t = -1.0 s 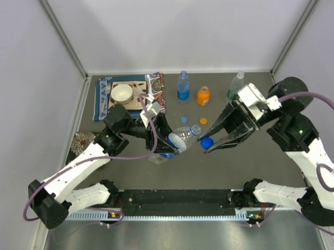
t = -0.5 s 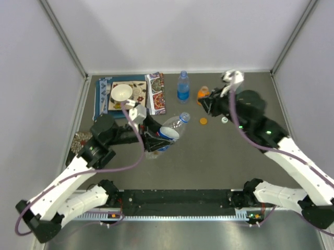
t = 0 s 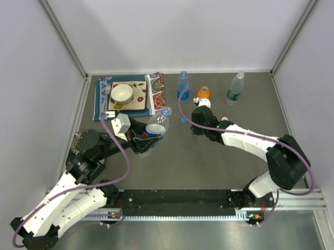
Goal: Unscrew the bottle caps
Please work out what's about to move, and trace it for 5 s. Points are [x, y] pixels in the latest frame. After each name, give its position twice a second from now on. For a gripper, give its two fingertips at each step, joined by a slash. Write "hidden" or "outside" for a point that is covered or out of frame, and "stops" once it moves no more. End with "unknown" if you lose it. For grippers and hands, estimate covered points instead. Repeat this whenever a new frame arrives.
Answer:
clear Pepsi bottle with blue label: [154, 133] [153, 135] [153, 136] [152, 137] [154, 137] [161, 137] [161, 137] [167, 133] [189, 122] [210, 125] [209, 126]
robot's left gripper: [159, 127]/[163, 135] [158, 130]/[162, 138] [157, 130]/[161, 139] [157, 132]/[161, 140] [159, 132]/[163, 140] [165, 133]/[169, 140] [165, 133]/[169, 141] [165, 132]/[170, 142] [139, 119]/[155, 126] [131, 126]/[148, 129] [131, 127]/[147, 130]
robot's right gripper: [193, 127]/[197, 127] [191, 138]/[195, 137] [190, 138]/[195, 137] [189, 139]/[199, 138] [190, 96]/[203, 92] [170, 126]/[178, 114] [166, 121]/[173, 113] [167, 117]/[170, 113] [198, 97]/[204, 95] [211, 106]/[217, 106] [211, 107]/[217, 107]

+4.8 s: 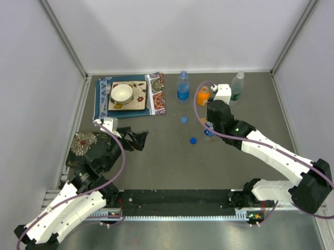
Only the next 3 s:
robot's right gripper: [212, 108]/[217, 108] [211, 108]/[217, 108] [209, 110]/[218, 110] [208, 112]/[219, 112] [209, 112]/[217, 112] [205, 113]/[221, 112] [203, 89]/[224, 89]

